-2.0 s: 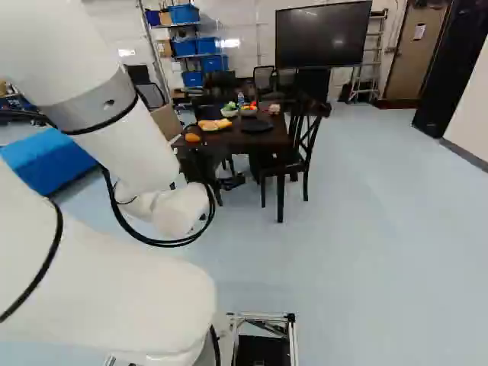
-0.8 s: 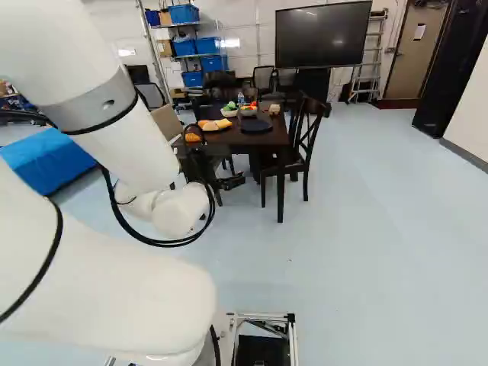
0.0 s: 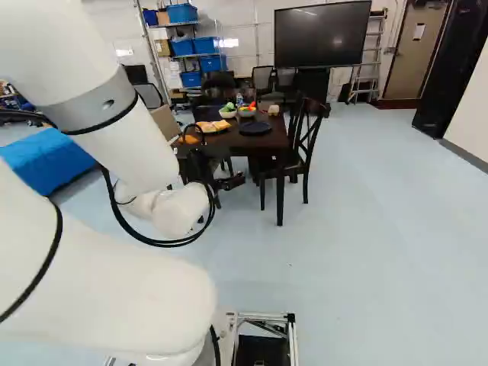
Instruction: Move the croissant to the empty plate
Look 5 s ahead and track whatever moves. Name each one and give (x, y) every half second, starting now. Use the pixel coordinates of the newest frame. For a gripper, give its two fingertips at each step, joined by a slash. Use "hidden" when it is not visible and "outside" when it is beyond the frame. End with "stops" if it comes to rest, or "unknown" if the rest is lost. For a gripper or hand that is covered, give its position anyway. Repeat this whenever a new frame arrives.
golden croissant: (189, 140) (183, 143) (177, 147) (177, 153) (179, 160) (176, 170) (170, 181) (166, 188) (166, 188) hidden hidden
black gripper with orange fingertips: (203, 175)/(242, 175) (203, 175)/(242, 175) (203, 175)/(242, 175) (203, 175)/(242, 175) (203, 175)/(242, 175) (203, 175)/(242, 175) (203, 175)/(242, 175) (203, 175)/(242, 175) (203, 172)/(241, 173) (201, 168)/(240, 169) (197, 164)/(237, 165)

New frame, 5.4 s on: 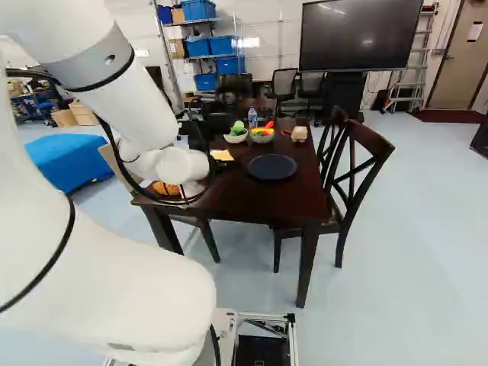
black gripper with orange fingertips: (194, 162)/(234, 162) (191, 157)/(232, 158) (189, 156)/(230, 156) (186, 159)/(226, 157) (180, 160)/(220, 158) (170, 158)/(212, 154) (162, 154)/(204, 143) (159, 155)/(197, 137) (156, 156)/(191, 132) (162, 165)/(183, 138) (160, 170)/(175, 143)

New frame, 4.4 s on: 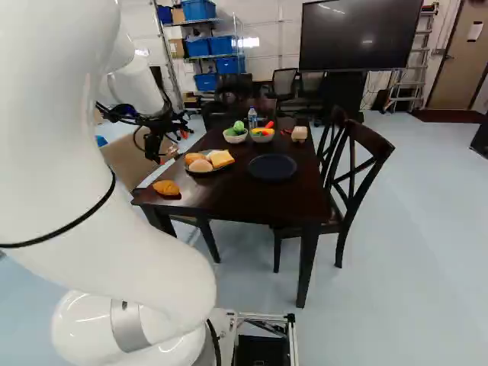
black gripper with orange fingertips: (162, 163)/(185, 136) (160, 170)/(175, 143) (161, 171)/(174, 144) (160, 173)/(174, 146) (155, 179)/(173, 155) (152, 186)/(172, 163) (152, 191)/(172, 168) (154, 194)/(173, 172) (156, 196)/(174, 175) (158, 195)/(173, 176) (160, 194)/(173, 178)

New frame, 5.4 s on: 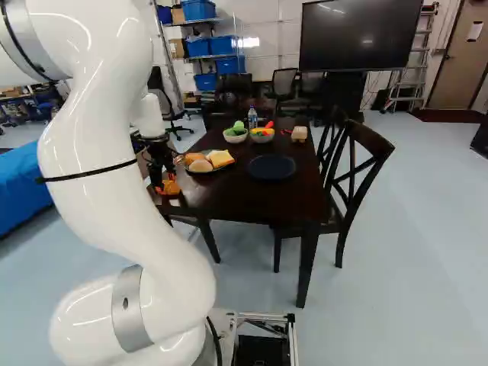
golden croissant: (169, 187) (169, 187) (169, 187) (170, 180) (178, 173) (190, 164) (203, 159) (215, 157) (228, 154) (240, 151) (252, 150)
black gripper with orange fingertips: (162, 192)/(172, 180) (162, 192)/(172, 180) (162, 192)/(172, 180) (163, 186)/(174, 174) (171, 177)/(182, 165) (182, 168)/(194, 156) (194, 162)/(206, 150) (206, 159)/(219, 148) (219, 156)/(233, 146) (232, 153)/(246, 144) (244, 152)/(257, 143)

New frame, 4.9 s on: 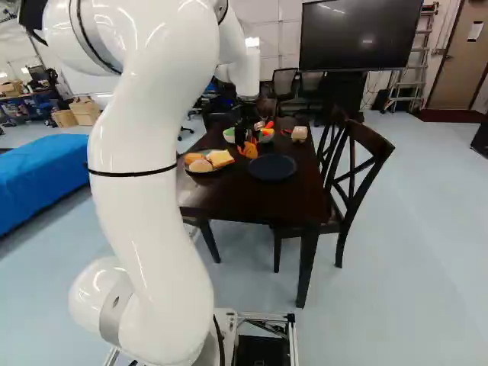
golden croissant: (250, 150) (262, 149) (270, 154) (278, 158) (279, 162) stops
black gripper with orange fingertips: (242, 153)/(255, 143) (253, 151)/(268, 142) (262, 155)/(276, 146) (270, 159)/(285, 151) (268, 158)/(287, 148) (266, 157)/(289, 144) (264, 151)/(287, 139) (262, 143)/(286, 133) (259, 133)/(286, 127) stops

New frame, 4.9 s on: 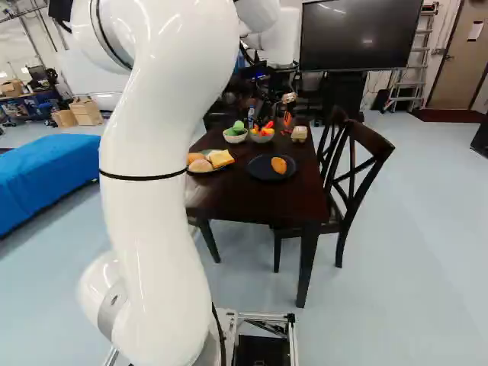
black gripper with orange fingertips: (257, 132)/(287, 124) (255, 137)/(285, 128) (252, 142)/(283, 131) (244, 147)/(278, 136) (236, 152)/(273, 142) (230, 159)/(265, 150) (220, 156)/(258, 154) (212, 163)/(251, 163) (207, 168)/(246, 169) (204, 172)/(243, 173) (203, 174)/(242, 175)

